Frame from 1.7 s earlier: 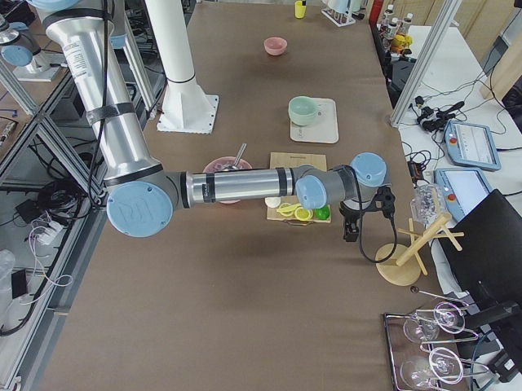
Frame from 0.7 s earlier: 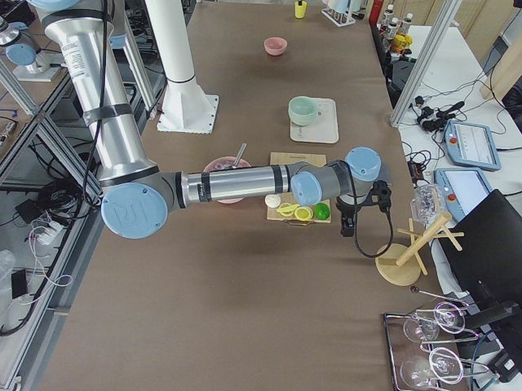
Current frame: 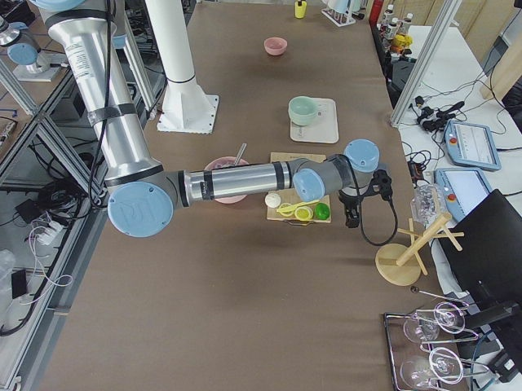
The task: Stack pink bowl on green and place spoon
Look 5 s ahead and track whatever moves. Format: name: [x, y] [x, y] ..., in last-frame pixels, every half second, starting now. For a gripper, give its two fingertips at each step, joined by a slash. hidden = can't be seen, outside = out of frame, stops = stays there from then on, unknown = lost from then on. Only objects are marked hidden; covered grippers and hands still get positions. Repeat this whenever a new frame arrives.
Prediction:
small pink bowl: [276, 46] [276, 46] [276, 46] [276, 46] [276, 46] [276, 46] [276, 46] [281, 50] [298, 63] [314, 77] [310, 89]
robot's left gripper: [301, 0]/[298, 5] [302, 1]/[298, 6] [301, 5]/[297, 10] [301, 7]/[297, 12] [297, 15]/[294, 20] [287, 33]/[284, 39] [279, 36]/[276, 40] [277, 40]/[277, 41] [301, 46]/[301, 46] [313, 65]/[313, 66] [307, 86]/[307, 86]
robot's right gripper: [343, 199]/[349, 224] [343, 196]/[349, 220] [343, 184]/[347, 206] [343, 177]/[347, 199] [344, 171]/[348, 193] [341, 161]/[344, 182] [340, 154]/[343, 174] [339, 152]/[341, 172] [335, 144]/[336, 163] [330, 147]/[330, 165] [328, 148]/[328, 166]

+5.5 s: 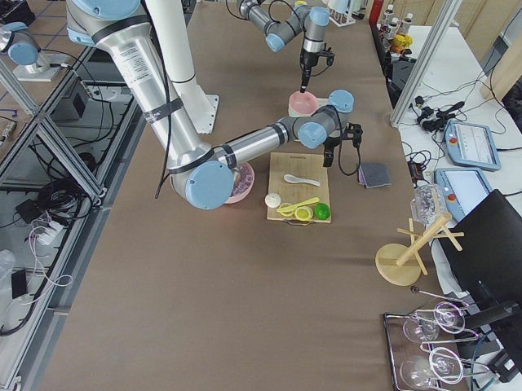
white spoon: [300, 180] [300, 180] [301, 177] [304, 169] [308, 151] [312, 116] [313, 100] [310, 104] [306, 108] stops
robot's left gripper: [301, 88]/[301, 91] [308, 66]/[309, 73] [308, 64]/[309, 71] [309, 61]/[310, 68] [307, 55]/[308, 61] [303, 46]/[303, 51] [302, 45]/[302, 50] [307, 37]/[306, 42] [307, 17]/[303, 23] [304, 7]/[300, 13] [304, 6]/[299, 13]
robot's right gripper: [326, 148]/[325, 166] [316, 163]/[315, 180] [310, 175]/[308, 187] [309, 180]/[309, 183] [322, 147]/[321, 150] [330, 103]/[328, 106] [324, 103]/[321, 110] [334, 133]/[330, 151] [336, 192]/[339, 215] [331, 211]/[336, 235] [329, 217]/[335, 241]

